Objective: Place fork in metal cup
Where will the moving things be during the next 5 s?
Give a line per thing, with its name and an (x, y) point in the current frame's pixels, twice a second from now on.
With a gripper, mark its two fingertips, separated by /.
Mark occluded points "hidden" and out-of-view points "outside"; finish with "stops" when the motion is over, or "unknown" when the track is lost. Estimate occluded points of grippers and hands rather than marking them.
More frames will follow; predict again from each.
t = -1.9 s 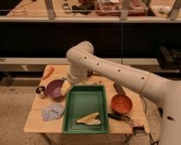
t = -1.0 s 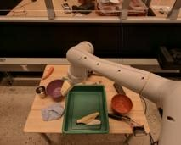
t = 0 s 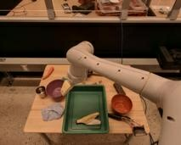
robot's right gripper: (82, 85)/(65, 95) (88, 81)/(70, 89) (107, 77)/(89, 79) (112, 79)/(100, 75) (112, 82)/(100, 76) (111, 81)/(99, 75) (110, 79)/(97, 75) (111, 80)/(98, 77) (110, 82)/(97, 79) (109, 84)/(96, 80) (109, 84)/(96, 80)

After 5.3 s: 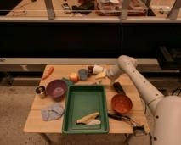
robot's right gripper: (109, 84)/(95, 80) (107, 81)/(94, 77) (106, 81)/(93, 76) (104, 82)/(92, 78) (102, 83)/(91, 79) (102, 83)/(91, 79) (102, 83)/(91, 79) (102, 83)/(91, 79) (102, 83)/(91, 79) (99, 83)/(92, 80) (97, 81)/(96, 81)

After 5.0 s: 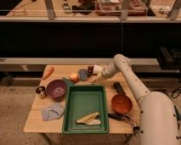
metal fork: (88, 83) (88, 80) (87, 78) (85, 77) (79, 77) (72, 77) (64, 76) (59, 77) (54, 79) (51, 80) (50, 81)
robot's right gripper: (97, 81)/(96, 81) (98, 80)/(97, 80) (97, 74)/(96, 74) (97, 73)/(96, 73) (89, 73)/(89, 73) (79, 73)/(78, 73) (70, 73)/(69, 73) (63, 74)/(62, 74) (59, 75)/(58, 75) (57, 76)/(56, 76) (55, 77)/(54, 77)

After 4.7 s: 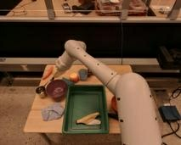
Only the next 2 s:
robot's right gripper: (56, 77)/(55, 77) (54, 77)/(53, 78) (53, 77)/(52, 77) (54, 78)/(49, 78) (58, 78)/(44, 79)

